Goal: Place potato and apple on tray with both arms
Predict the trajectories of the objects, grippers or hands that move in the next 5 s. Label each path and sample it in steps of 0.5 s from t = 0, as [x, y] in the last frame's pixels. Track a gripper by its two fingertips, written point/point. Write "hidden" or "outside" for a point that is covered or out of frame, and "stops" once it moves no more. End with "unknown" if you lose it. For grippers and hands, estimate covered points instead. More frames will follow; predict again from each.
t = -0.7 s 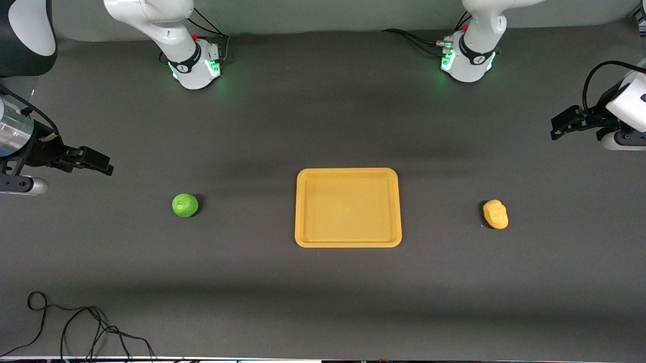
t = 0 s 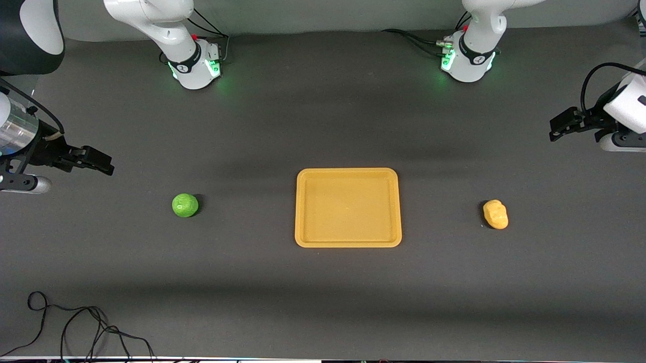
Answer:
green apple: [185, 205] [185, 205] [185, 205] [185, 205] [185, 205] [182, 205] [160, 200] [147, 196] [183, 197] [249, 197] [312, 198]
yellow potato: [496, 214] [496, 214] [496, 214] [492, 217] [474, 214] [419, 194] [384, 192] [374, 199] [370, 201] [364, 197] [358, 194]
robot's left gripper: [553, 138]/[595, 138] [536, 165]/[574, 166] [496, 202]/[525, 204] [479, 212]/[502, 213] [469, 213]/[488, 213] [407, 188]/[426, 186] [378, 189]/[396, 186] [373, 194]/[394, 191] [391, 197]/[421, 192] [481, 166]/[519, 162] [565, 128]/[608, 126]
robot's right gripper: [73, 168]/[111, 171] [75, 168]/[113, 171] [95, 183]/[130, 185] [134, 198]/[164, 200] [165, 201]/[190, 203] [173, 207]/[192, 208] [145, 198]/[166, 200] [129, 196]/[152, 198] [168, 195]/[190, 197] [271, 196]/[293, 201] [301, 192]/[320, 197]

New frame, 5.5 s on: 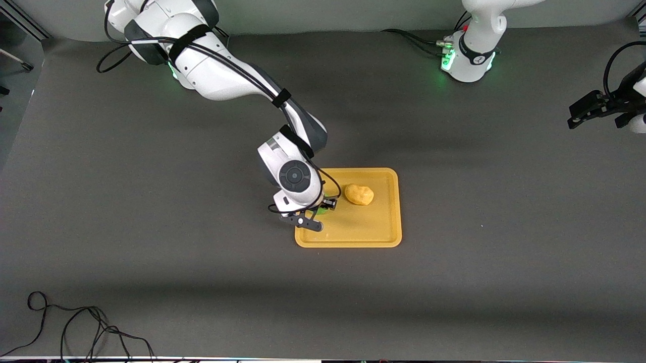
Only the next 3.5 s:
robot's right gripper: [308, 201]/[326, 206] [302, 207]/[320, 212] [298, 208]/[324, 215] [263, 215]/[292, 226] [189, 201]/[223, 210] [110, 182]/[148, 186] [80, 150]/[119, 152] [78, 149]/[116, 152]

